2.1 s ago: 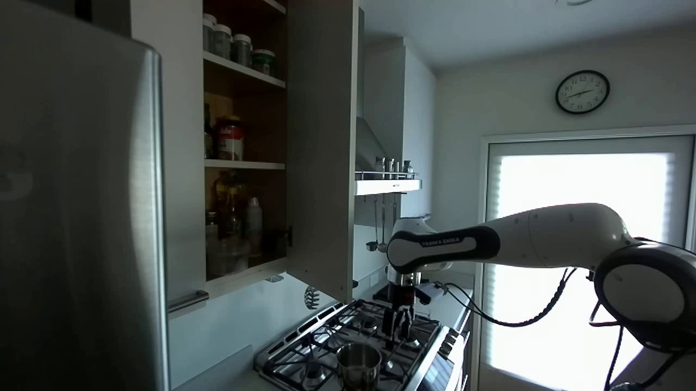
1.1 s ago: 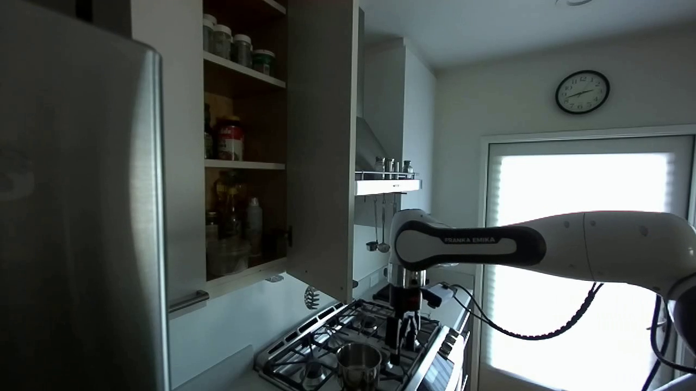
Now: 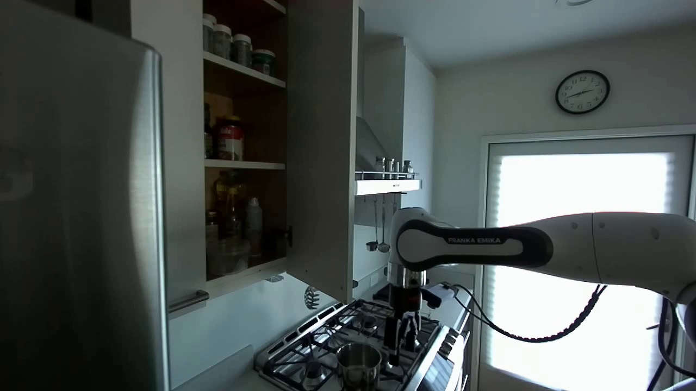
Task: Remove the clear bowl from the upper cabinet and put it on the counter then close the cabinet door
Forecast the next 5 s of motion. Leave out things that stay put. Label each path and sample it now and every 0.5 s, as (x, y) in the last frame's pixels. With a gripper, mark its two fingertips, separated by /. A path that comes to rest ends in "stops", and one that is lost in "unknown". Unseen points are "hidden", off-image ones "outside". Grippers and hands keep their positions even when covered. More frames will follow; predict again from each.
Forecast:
gripper: (409, 351)/(395, 365) (394, 346)/(371, 360) (379, 347)/(345, 359) (369, 346)/(331, 355) (351, 343)/(312, 343) (305, 321)/(270, 304) (291, 313)/(259, 293) (281, 295)/(253, 272) (263, 272)/(238, 247) (255, 267)/(233, 243) (249, 264)/(231, 243)

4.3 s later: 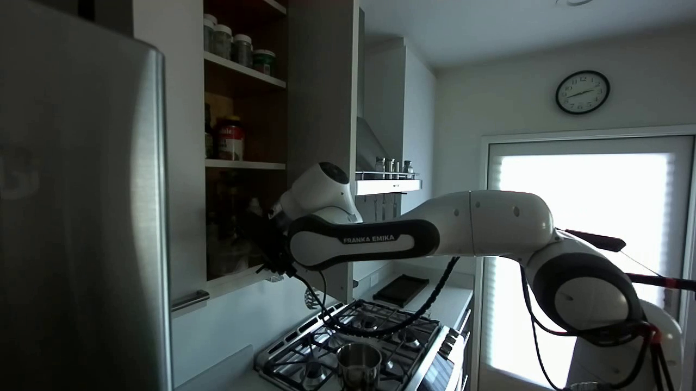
clear plastic bowl: (229, 256) (229, 256) (228, 255) (223, 246) (226, 242) (234, 254) (250, 281) (265, 306) (271, 320) (277, 353) (291, 385)
gripper: (258, 269)/(235, 244) (252, 265)/(231, 241) (244, 261)/(234, 248) (239, 256)/(237, 253) (244, 253)/(241, 251) (257, 263)/(254, 261) (275, 284)/(272, 282) (292, 311)/(289, 310) (295, 316)/(292, 315) (301, 344)/(297, 344) (314, 390)/outside

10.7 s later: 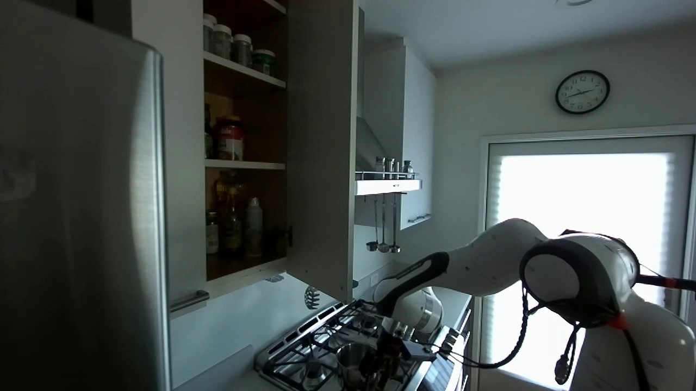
white cabinet door with metal handle: (322, 146) (322, 146) (322, 146) (322, 146) (322, 146) (321, 146) (315, 146) (302, 149) (284, 149) (264, 147) (256, 144)
gripper: (379, 389)/(361, 390) (381, 359)/(364, 351) (377, 339)/(363, 323) (371, 324)/(361, 303) (361, 305)/(354, 279) (348, 298)/(343, 269) (335, 304)/(329, 273) (314, 308)/(310, 277) (287, 316)/(282, 283) (283, 313)/(279, 281) (294, 308)/(286, 282)

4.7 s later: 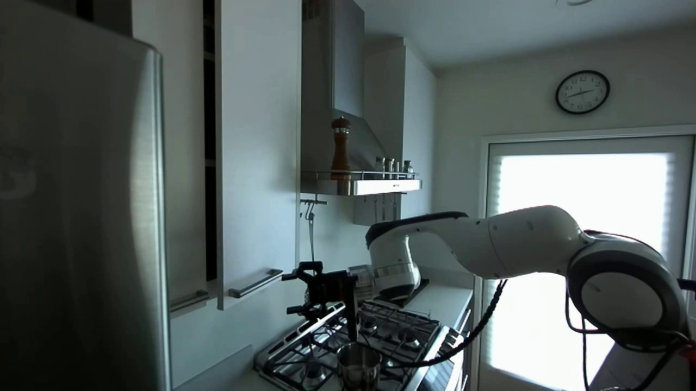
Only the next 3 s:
gripper: (285, 312)/(281, 281) (298, 304)/(290, 280) (315, 296)/(303, 278) (338, 305)/(324, 297) (348, 309)/(333, 304) (353, 305)/(341, 302) (381, 307)/(373, 307)

